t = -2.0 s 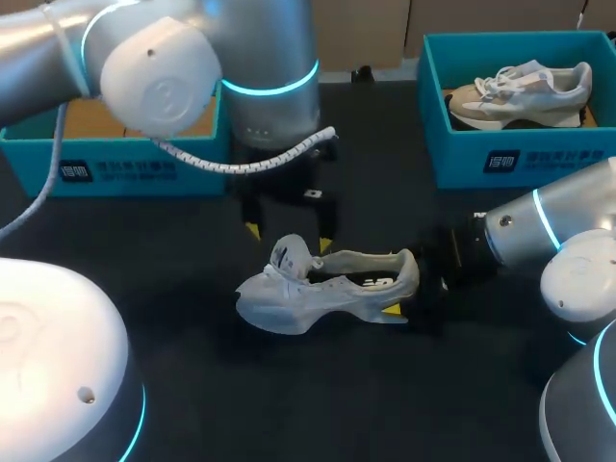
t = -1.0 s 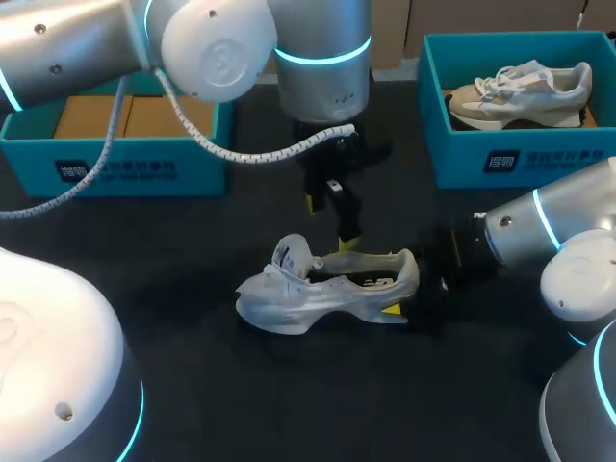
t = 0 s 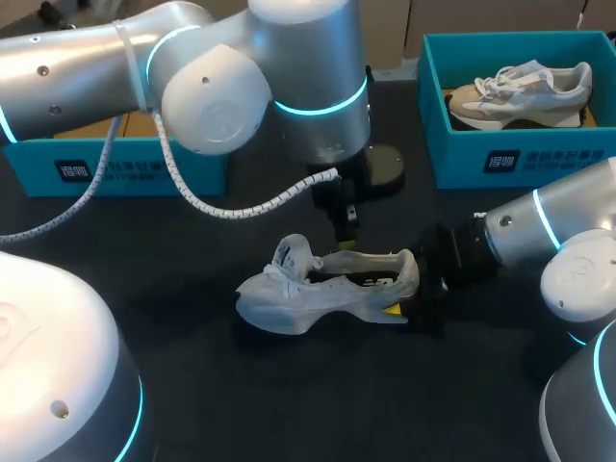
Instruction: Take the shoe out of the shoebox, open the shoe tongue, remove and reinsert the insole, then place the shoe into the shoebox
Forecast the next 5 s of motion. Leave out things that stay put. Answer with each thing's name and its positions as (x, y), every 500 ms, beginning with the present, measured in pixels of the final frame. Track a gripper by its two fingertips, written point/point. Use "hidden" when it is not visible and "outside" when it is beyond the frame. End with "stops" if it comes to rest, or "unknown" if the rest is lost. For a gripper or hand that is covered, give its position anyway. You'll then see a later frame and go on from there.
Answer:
robot's left gripper: (347, 243)/(347, 244) (350, 253)/(350, 254) (355, 269)/(355, 270) (359, 281)/(359, 282) (358, 283)/(356, 294) (361, 284)/(359, 299) (359, 284)/(356, 303) (357, 292)/(357, 295) (354, 288)/(354, 289) (348, 281)/(348, 282) (341, 273)/(341, 274)

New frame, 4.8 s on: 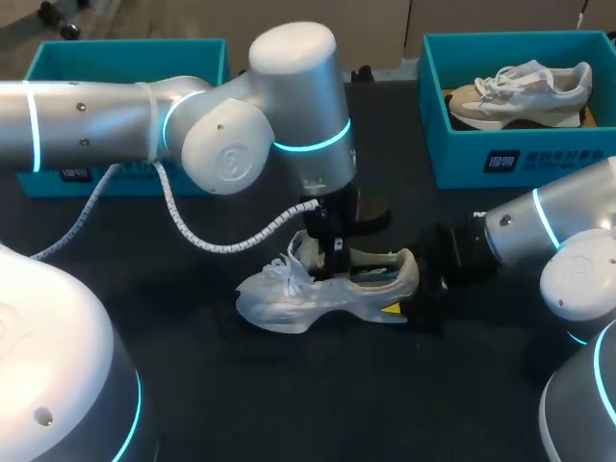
blue and black insole: (335, 278) (335, 275) (336, 273) (337, 273) (337, 273) (338, 272) (338, 272) (339, 272) (341, 271) (352, 262) (374, 228)
robot's left gripper: (344, 278)/(344, 278) (337, 266)/(337, 267) (343, 262)/(343, 262) (354, 265)/(354, 265) (365, 261)/(363, 271) (365, 245)/(359, 289) (365, 238)/(363, 286) (369, 246)/(367, 281) (370, 263)/(369, 269) (378, 249)/(378, 252) (400, 214)/(400, 217)

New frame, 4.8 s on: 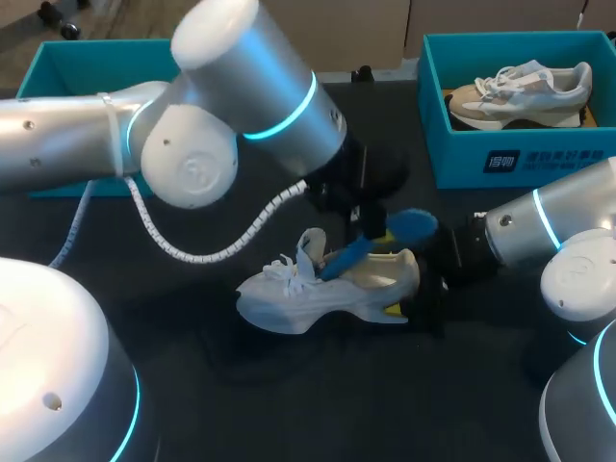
blue and black insole: (363, 250) (390, 195) (417, 140) (426, 135) (419, 121) (401, 102) (383, 83) (361, 69) (351, 70) (351, 80) (350, 90)
robot's left gripper: (388, 236)/(388, 239) (413, 171)/(414, 174) (436, 112)/(437, 115) (451, 106)/(452, 108) (449, 98)/(451, 100) (434, 48)/(436, 49) (396, 36)/(397, 37) (359, 32)/(359, 33) (352, 35)/(352, 36) (346, 41)/(346, 41) (347, 43)/(346, 42)

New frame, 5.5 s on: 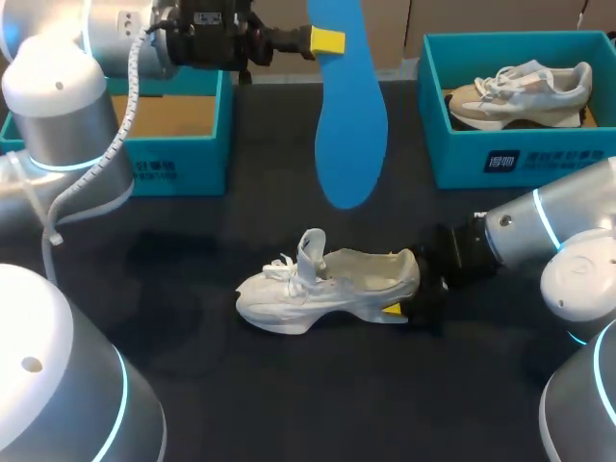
blue and black insole: (349, 93) (353, 120) (361, 152) (373, 173) (370, 183) (369, 191) stops
robot's left gripper: (344, 44)/(344, 43) (349, 62)/(349, 61) (361, 93)/(360, 91) (379, 114)/(378, 112) (376, 121)/(376, 119) stops
robot's right gripper: (385, 311)/(381, 275) (385, 311)/(381, 275) (385, 311)/(381, 275) (385, 311)/(381, 275) (385, 311)/(381, 275) (385, 311)/(381, 275) (386, 314)/(380, 271) (392, 312)/(387, 269) (397, 304)/(394, 260) (399, 296)/(402, 251) (400, 290)/(404, 246)

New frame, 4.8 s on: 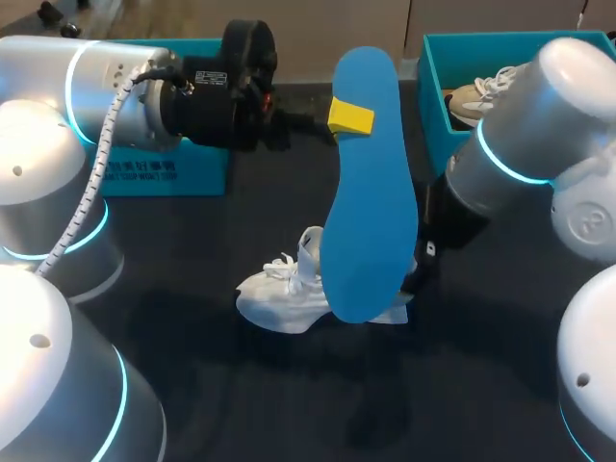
robot's right gripper: (399, 292)/(403, 248) (400, 287)/(403, 242) (396, 278)/(396, 233) (390, 282)/(390, 238) (389, 282)/(389, 237) (385, 280)/(383, 236) (373, 272)/(369, 230) (358, 276)/(354, 241) (354, 270)/(353, 254) (355, 278)/(355, 266) (353, 276)/(353, 275)

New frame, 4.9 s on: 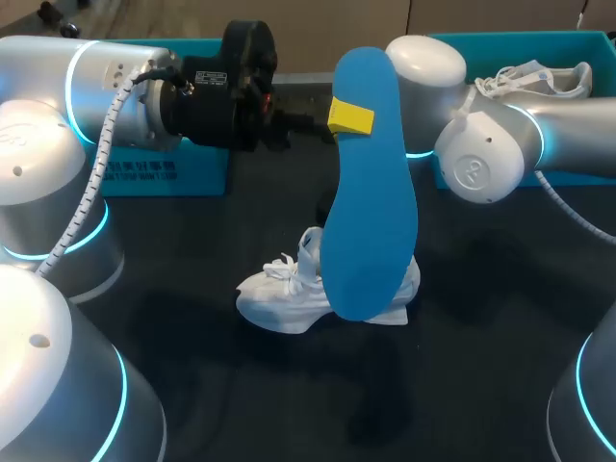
white sneaker: (327, 286) (326, 274) (342, 262) (347, 257) (353, 252) (357, 250) (357, 256) (356, 263) stops
robot's right gripper: (353, 277)/(353, 272) (356, 271)/(357, 270) (371, 266)/(372, 266) (378, 266)/(379, 265) (379, 263)/(381, 263) (369, 272)/(370, 272) (368, 280)/(370, 280) (372, 289)/(375, 290) (348, 269)/(384, 278) (359, 257)/(404, 269) (346, 232)/(388, 250)

